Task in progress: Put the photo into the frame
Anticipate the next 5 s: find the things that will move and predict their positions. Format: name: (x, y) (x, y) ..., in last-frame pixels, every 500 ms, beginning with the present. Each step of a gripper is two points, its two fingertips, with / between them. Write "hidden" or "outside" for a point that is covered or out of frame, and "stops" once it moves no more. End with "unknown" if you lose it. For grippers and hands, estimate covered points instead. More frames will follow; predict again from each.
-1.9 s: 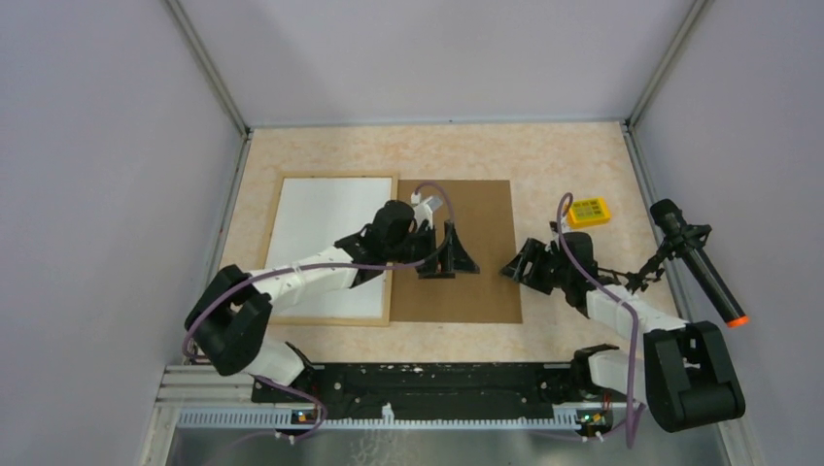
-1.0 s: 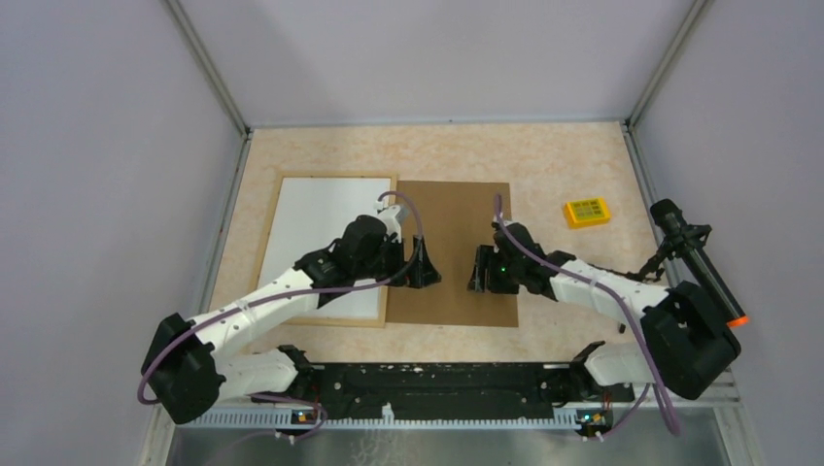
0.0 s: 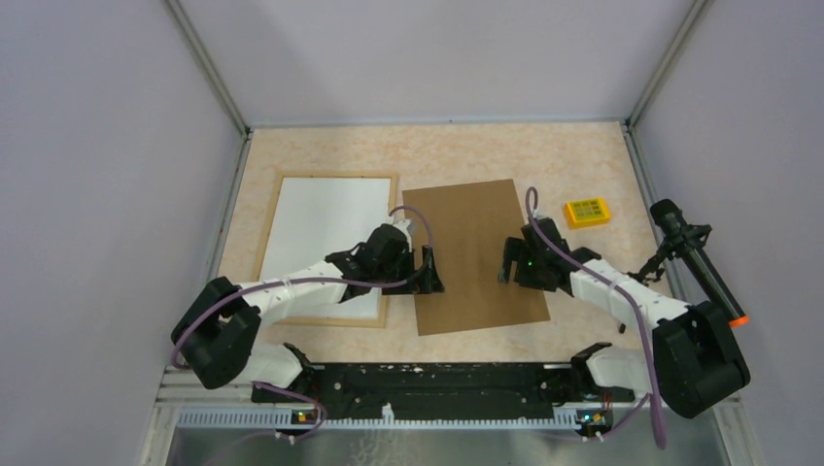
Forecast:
brown backing board: (472, 256) (473, 256) (475, 255) (475, 255) (475, 256) (453, 256) (443, 257) stops
robot's left gripper: (412, 289)/(442, 287) (411, 289)/(442, 279) (416, 287)/(447, 274) (407, 281)/(440, 270) (418, 278)/(449, 269) (444, 262)/(473, 252) (425, 272)/(454, 273) (399, 286)/(431, 288) (406, 284)/(436, 285) (444, 286)/(468, 286) (426, 298)/(457, 300)
robot's right gripper: (502, 277)/(531, 282) (520, 265)/(550, 270) (514, 267)/(543, 269) (514, 268)/(542, 269) (517, 267)/(537, 268) (493, 270)/(508, 273) (488, 273)/(503, 277) (492, 264)/(518, 269) (483, 261)/(506, 266) (485, 251)/(505, 257) (503, 272)/(539, 278)

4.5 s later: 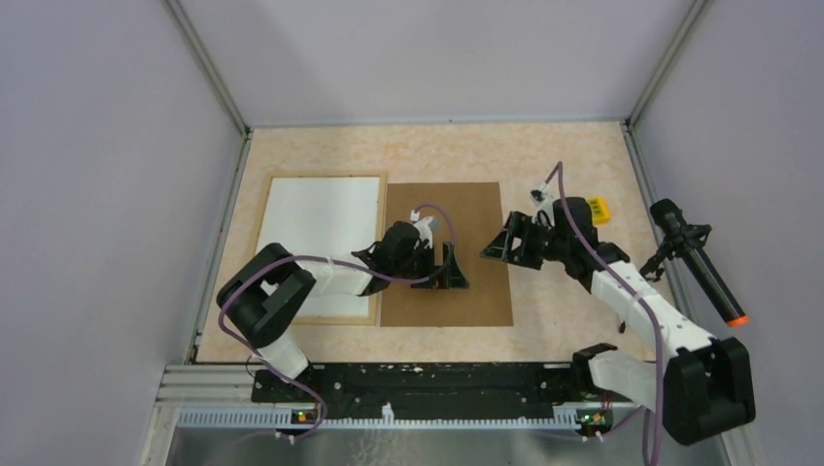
brown backing board: (445, 255) (445, 255) (445, 255) (446, 255) (447, 255) (445, 256) (443, 256) (441, 251) (430, 245) (411, 247) (403, 250)
robot's left gripper: (442, 286)/(467, 286) (430, 297)/(460, 299) (378, 327)/(413, 326) (377, 322)/(413, 320) (381, 322)/(416, 320) (386, 324)/(420, 321) (388, 330)/(421, 327) (388, 320)/(421, 317) (365, 306)/(400, 303) (338, 317)/(375, 313) (331, 301)/(367, 292)
robot's right gripper: (483, 252)/(503, 257) (505, 271)/(540, 278) (493, 280)/(529, 285) (497, 295)/(533, 302) (495, 297)/(527, 305) (486, 302)/(514, 309) (488, 299)/(515, 309) (488, 300)/(514, 309) (466, 299)/(493, 306) (446, 296)/(470, 304) (445, 299)/(471, 303)

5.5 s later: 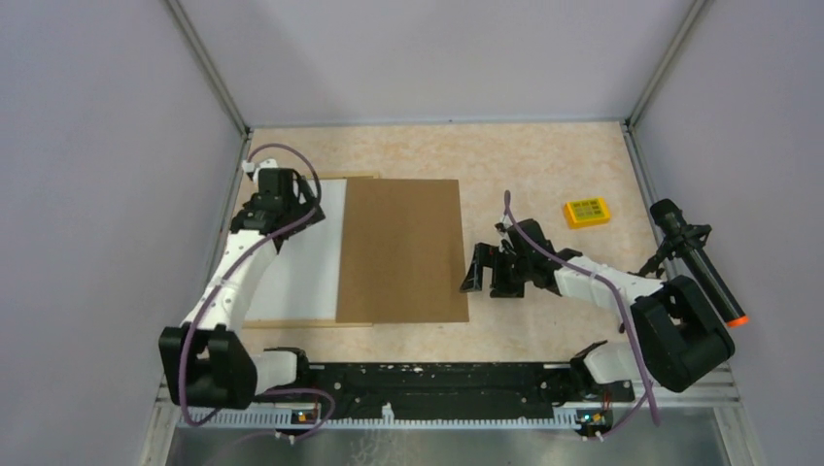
brown backing board: (403, 250) (403, 250) (406, 251) (415, 247) (427, 241) (433, 241) (431, 240) (427, 239) (424, 233) (418, 239) (415, 251)
wooden picture frame with white insert: (310, 250) (310, 250) (317, 250) (350, 254) (385, 257) (394, 259) stops
robot's left gripper: (280, 232)/(313, 215) (238, 227)/(269, 210) (246, 229)/(271, 211) (282, 233)/(301, 214) (325, 238)/(344, 221) (349, 235)/(370, 226) (363, 227)/(384, 222) (364, 189)/(386, 186) (348, 194)/(375, 192) stops
robot's right gripper: (462, 288)/(490, 293) (452, 272)/(476, 277) (451, 270)/(474, 275) (457, 260)/(481, 267) (466, 261)/(491, 267) (482, 256)/(504, 265) (476, 249)/(486, 258) (479, 251)/(479, 251) (474, 242)/(474, 242) (466, 245)/(466, 245) (467, 260)/(467, 260)

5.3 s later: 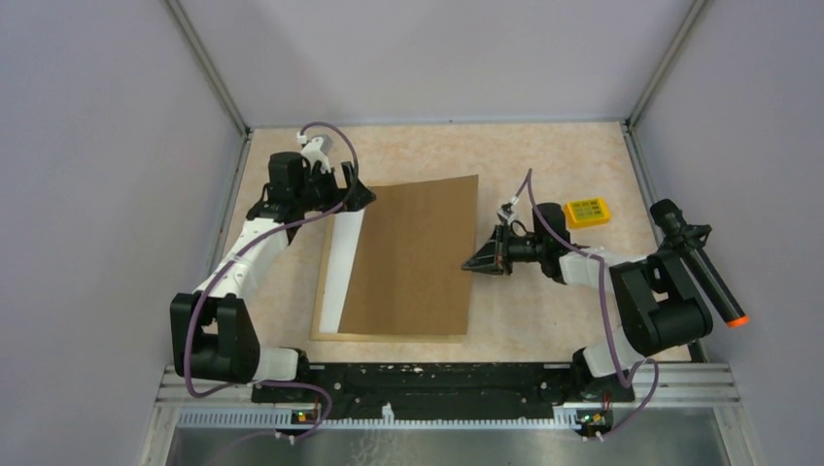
brown backing board: (413, 257) (408, 257) (399, 256) (388, 259) (389, 263) (394, 263) (392, 260) (389, 259) (389, 258) (389, 258) (410, 265)
wooden picture frame with white insert: (391, 260) (391, 260) (389, 261) (386, 261) (389, 263) (394, 263) (392, 261) (389, 259) (389, 258) (389, 258) (410, 266)
robot's left gripper: (346, 197)/(373, 195) (323, 199)/(350, 189) (322, 236)/(339, 214) (324, 234)/(340, 211) (328, 235)/(343, 213) (323, 238)/(342, 218) (326, 256)/(345, 238) (325, 252)/(344, 235) (326, 250)/(345, 234) (327, 252)/(348, 237) (336, 267)/(357, 250)
robot's right gripper: (462, 266)/(462, 266) (458, 266)/(458, 266) (450, 265)/(450, 265) (437, 268)/(437, 268) (435, 268)/(447, 273) (456, 271)/(474, 272) (455, 287)/(459, 287) (450, 286)/(465, 284) (447, 287)/(473, 280) (449, 287)/(467, 284) (443, 279)/(467, 276)

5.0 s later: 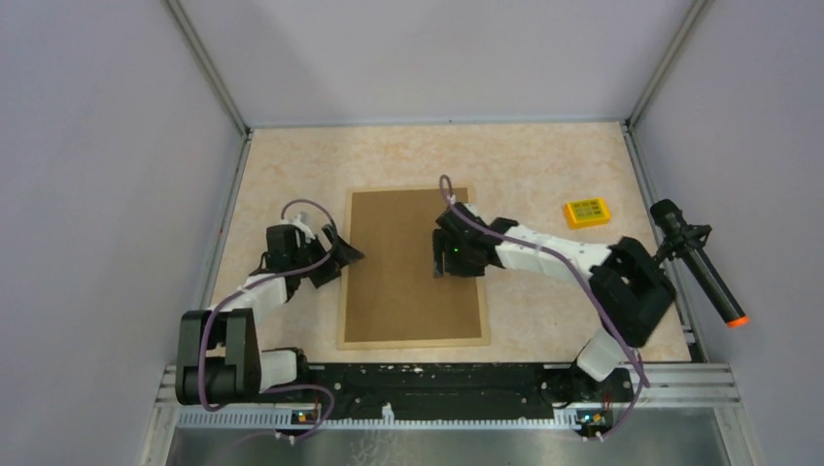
brown backing board: (412, 265) (418, 267) (424, 269) (429, 268) (430, 268) (427, 262) (418, 245) (418, 236) (422, 232) (426, 237) (429, 242)
wooden picture frame with white insert: (412, 266) (418, 268) (424, 269) (429, 269) (430, 269) (427, 264) (423, 259) (427, 254) stops
robot's left gripper: (342, 271)/(362, 254) (351, 286)/(370, 267) (355, 293)/(373, 274) (361, 292)/(377, 274) (361, 292)/(377, 274) (359, 287)/(376, 269) (350, 276)/(369, 260) (360, 288)/(376, 271) stops
robot's right gripper: (436, 273)/(461, 273) (460, 267)/(484, 270) (483, 319)/(502, 322) (475, 312)/(491, 315) (488, 312)/(507, 316) (480, 310)/(495, 315) (464, 288)/(470, 292) (457, 262)/(464, 265) (461, 252)/(473, 256) (469, 269)/(483, 272) (471, 287)/(494, 287)

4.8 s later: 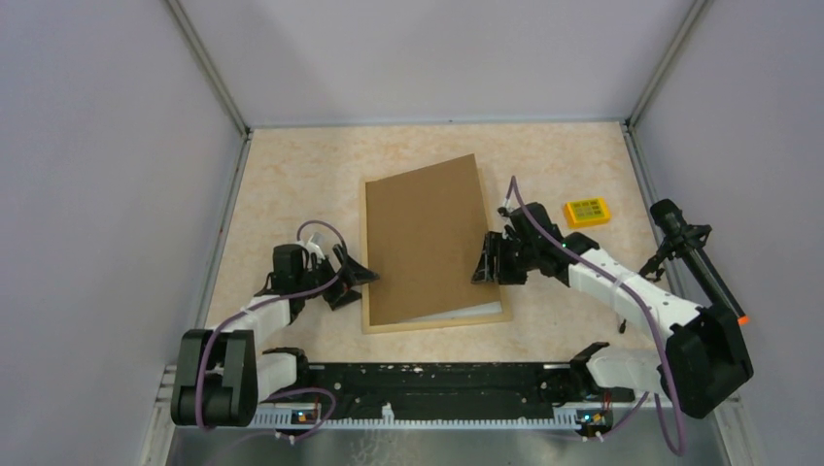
robot's right gripper: (473, 279)/(489, 281) (468, 291)/(499, 288) (467, 298)/(499, 289) (456, 291)/(490, 279) (474, 293)/(507, 292) (472, 302)/(501, 301) (466, 298)/(493, 298) (466, 302)/(498, 298) (451, 290)/(474, 288) (440, 306)/(462, 302) (468, 278)/(498, 278)

